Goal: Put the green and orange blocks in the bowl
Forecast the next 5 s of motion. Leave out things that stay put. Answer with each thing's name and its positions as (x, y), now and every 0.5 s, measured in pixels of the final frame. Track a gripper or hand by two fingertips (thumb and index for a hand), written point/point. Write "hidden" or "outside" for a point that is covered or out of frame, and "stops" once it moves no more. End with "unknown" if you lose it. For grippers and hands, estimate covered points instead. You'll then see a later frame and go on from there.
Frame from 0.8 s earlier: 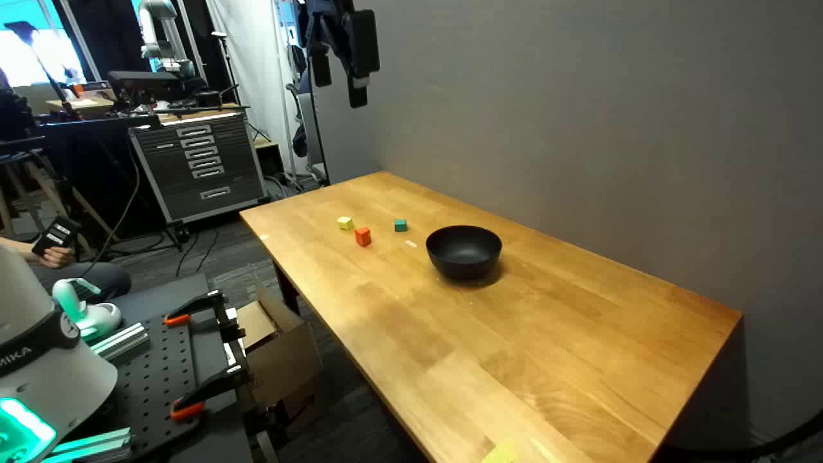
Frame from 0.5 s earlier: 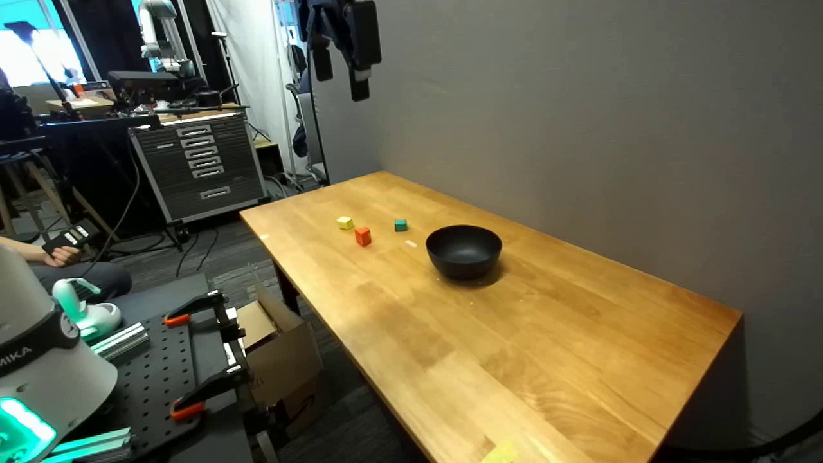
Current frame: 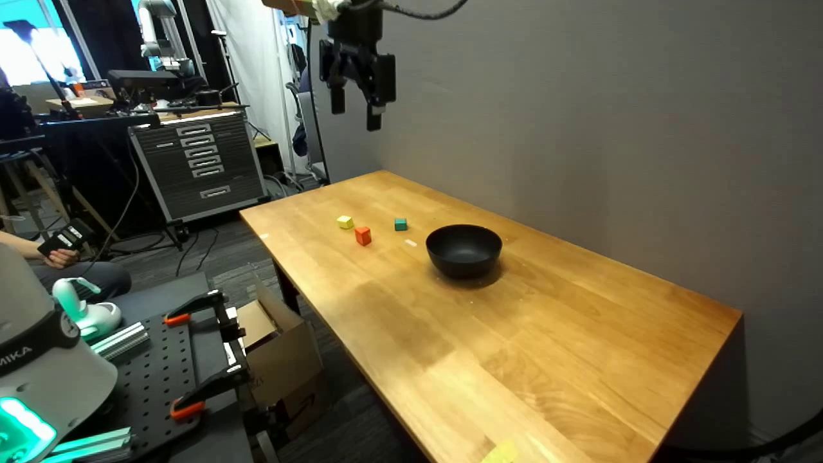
green block: (401, 225) (401, 225) (401, 225) (401, 225) (401, 225) (401, 225) (401, 225) (401, 225) (417, 220) (447, 210) (456, 213)
human hand on the left: outside outside (21, 156)/(32, 161) (24, 158)/(36, 164) (30, 163)/(42, 170) (21, 171)/(34, 178) (10, 181)/(22, 188) (7, 184)/(19, 191) outside outside outside
gripper: (374, 130)/(340, 115) (387, 170)/(352, 160) (406, 181)/(372, 174) (427, 190)/(394, 187) (430, 206)/(399, 203) (422, 212)/(393, 206) (416, 215)/(387, 209) (412, 227)/(384, 223) (415, 230)/(400, 229) (453, 215)/(439, 216) (485, 201)/(470, 203)

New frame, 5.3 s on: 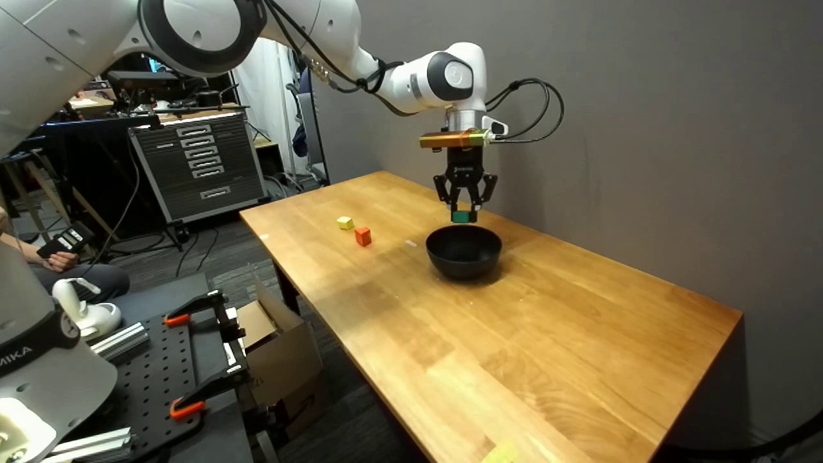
green block: (460, 216) (458, 261) stops
orange block: (363, 237) (363, 237) (363, 237) (363, 237) (363, 237) (363, 237) (363, 237) (365, 236) (378, 232) (404, 239) (432, 247)
gripper: (474, 222)/(456, 221) (467, 221)/(432, 216) (406, 231)/(377, 221) (371, 227)/(343, 217) (374, 222)/(343, 217) (366, 236)/(335, 232) (375, 236)/(344, 236) (376, 237)/(351, 238) (381, 237)/(365, 237) (433, 212)/(416, 216) (462, 218)/(440, 224)

